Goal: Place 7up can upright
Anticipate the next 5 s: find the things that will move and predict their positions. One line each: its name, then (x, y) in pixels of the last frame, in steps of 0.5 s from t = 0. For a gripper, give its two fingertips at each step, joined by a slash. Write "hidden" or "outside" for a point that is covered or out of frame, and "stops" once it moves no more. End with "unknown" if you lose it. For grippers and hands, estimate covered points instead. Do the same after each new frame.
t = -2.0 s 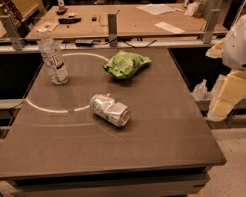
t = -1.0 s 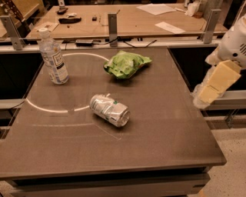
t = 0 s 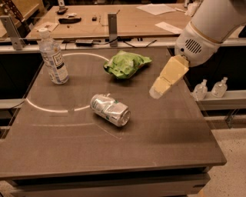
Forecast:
silver and green 7up can: (110, 110) (110, 110) (110, 110) (110, 110) (110, 110) (109, 111) (109, 112) (110, 111) (111, 110) (110, 111) (108, 115)
robot gripper with yellow fingers: (154, 95)/(175, 60) (147, 103)/(170, 67) (130, 113)/(156, 76) (107, 123)/(137, 87) (85, 134)/(118, 97) (86, 137)/(118, 100) (93, 139)/(125, 104) (91, 139)/(124, 104) (84, 135)/(119, 98) (89, 128)/(114, 100) (97, 122)/(109, 105)

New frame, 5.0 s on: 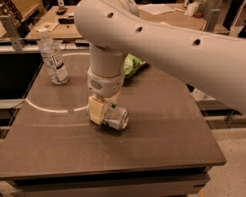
silver and green 7up can: (108, 115) (109, 111) (111, 99) (122, 76) (124, 66) (121, 61) (115, 57) (113, 67) (118, 75) (121, 77) (123, 83)
robot gripper with yellow fingers: (97, 122)/(109, 105) (99, 117)/(110, 101) (100, 105)/(111, 90) (111, 81)/(119, 69) (118, 69)/(123, 57) (118, 64)/(122, 49) (113, 61)/(116, 45) (111, 70)/(115, 54) (117, 81)/(120, 64) (120, 83)/(123, 66) (121, 90)/(124, 73)

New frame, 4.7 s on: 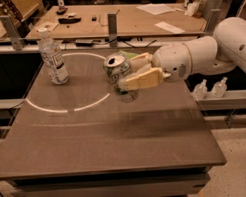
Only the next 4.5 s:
silver and green 7up can: (121, 78) (123, 86) (125, 94) (126, 101) (126, 102) (126, 104) (127, 107) (128, 110) stops
robot gripper with yellow fingers: (121, 84)/(123, 67) (122, 93)/(125, 76) (123, 103)/(126, 86) (123, 110)/(127, 93) (123, 112)/(128, 95) (123, 114)/(128, 97) (125, 118)/(129, 99) (130, 128)/(130, 96) (144, 134)/(136, 92) (158, 134)/(144, 91)

